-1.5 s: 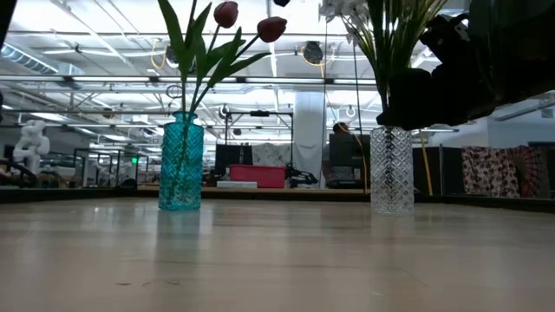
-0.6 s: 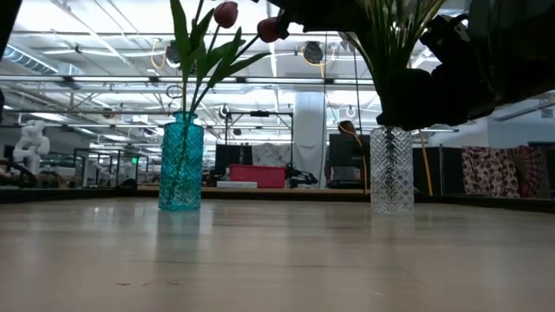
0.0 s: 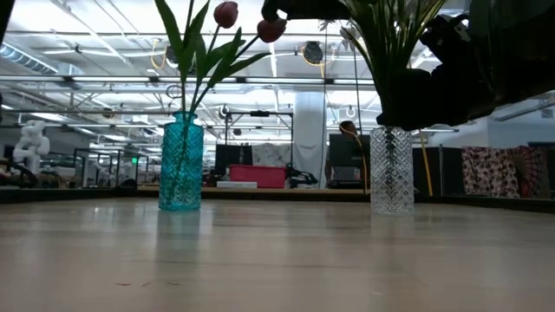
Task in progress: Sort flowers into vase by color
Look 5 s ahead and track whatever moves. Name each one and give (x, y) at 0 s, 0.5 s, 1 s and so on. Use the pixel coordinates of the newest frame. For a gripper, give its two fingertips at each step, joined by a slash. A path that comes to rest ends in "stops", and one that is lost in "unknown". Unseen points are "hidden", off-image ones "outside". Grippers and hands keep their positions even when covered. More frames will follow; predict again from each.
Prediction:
clear textured glass vase: (392, 166) (392, 166) (391, 166) (391, 166) (391, 166) (398, 166) (407, 164) (404, 157) (405, 153) (403, 154) (397, 150)
white flower bunch with green stems: (388, 57) (391, 58) (393, 59) (394, 59) (390, 58) (380, 57) (378, 56) (388, 49) (394, 46) stops
robot's left gripper: (349, 16)/(374, 2) (355, 19)/(368, 12) (364, 32)/(365, 32) (358, 42)/(370, 37) (323, 26)/(354, 19) outside outside outside (329, 53)/(353, 39) (353, 97)/(386, 94) (358, 96)/(396, 94)
robot's right gripper: (379, 123)/(392, 122) (379, 123)/(392, 122) (379, 124)/(392, 122) (379, 125)/(392, 123) (379, 125)/(392, 123) (374, 123)/(399, 120) (383, 126)/(391, 124) (384, 121)/(389, 120) (388, 104)/(392, 105) (381, 98)/(386, 102) (383, 97)/(388, 101)

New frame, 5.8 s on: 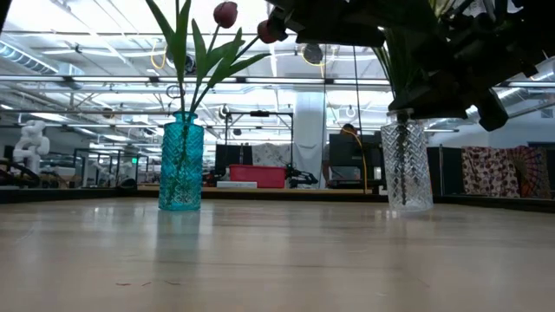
robot's left gripper: (383, 38)/(430, 26) (382, 38)/(429, 27) (382, 39)/(429, 28) (378, 42)/(423, 33) outside outside outside (357, 3)/outside (352, 10)/outside (353, 9)/outside (352, 11)/outside
robot's right gripper: (388, 109)/(397, 116) (388, 112)/(401, 121) (385, 108)/(403, 119) (393, 106)/(409, 113) (417, 112)/(430, 120) (408, 162)/(426, 161) (395, 172)/(414, 169) (394, 176)/(413, 171) (417, 141)/(430, 146) (389, 54)/(408, 59) (396, 58)/(410, 65)

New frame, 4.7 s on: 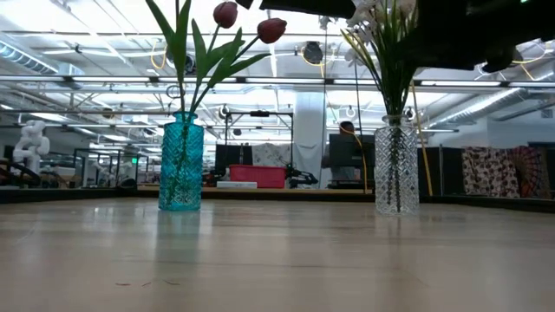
clear textured glass vase: (396, 166) (396, 166) (394, 166) (392, 166) (383, 167) (377, 167) stops
white flower bunch with green stems: (395, 61) (394, 61) (391, 60) stops
robot's left gripper: (353, 9)/outside (352, 11)/outside (353, 10)/outside (354, 7)/outside (354, 8)/outside (354, 8)/outside outside outside outside outside outside
robot's right gripper: (387, 57)/(404, 62) (401, 77)/(413, 80) (399, 78)/(413, 82) (396, 69)/(400, 69) (397, 73)/(398, 73) (395, 78)/(400, 79) (406, 95)/(415, 97) (452, 76)/(451, 82) outside outside outside

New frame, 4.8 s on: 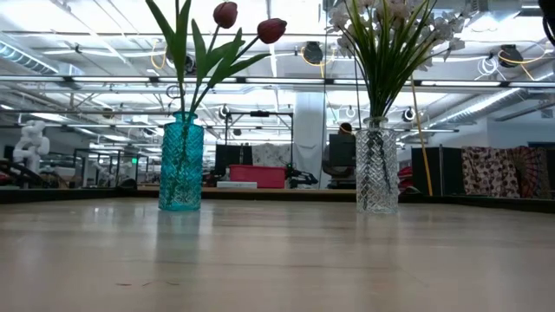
robot's left gripper: outside outside outside outside (101, 22)/(101, 22) (97, 37)/(97, 37) (113, 46)/(113, 46) (108, 44)/(108, 44) (106, 41)/(106, 41) (112, 50)/(112, 50) (119, 58)/(119, 58)
robot's right gripper: outside outside (502, 4)/(502, 4) (515, 20)/(514, 20) (516, 29)/(516, 29) (516, 44)/(516, 44) (519, 46)/(519, 46) (529, 41)/(529, 41) (537, 25)/(537, 25) (540, 12)/(540, 12) (519, 18)/(519, 18)

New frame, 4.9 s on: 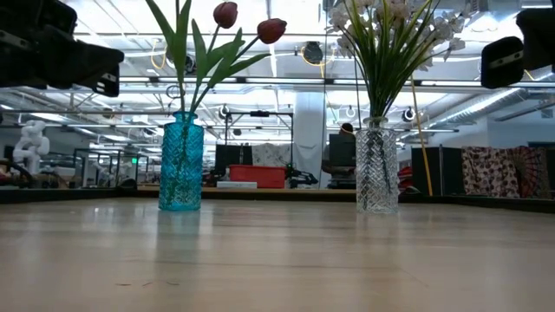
robot's left gripper: (118, 57)/(118, 57) (121, 61)/(121, 61) (121, 63)/(121, 63) (123, 65)/(123, 65) (128, 70)/(128, 70) (128, 70)/(128, 70) (133, 76)/(132, 75) stops
robot's right gripper: (525, 15)/(525, 15) (484, 40)/(484, 40) (467, 60)/(467, 60) (456, 67)/(456, 68) (446, 72)/(446, 72) stops

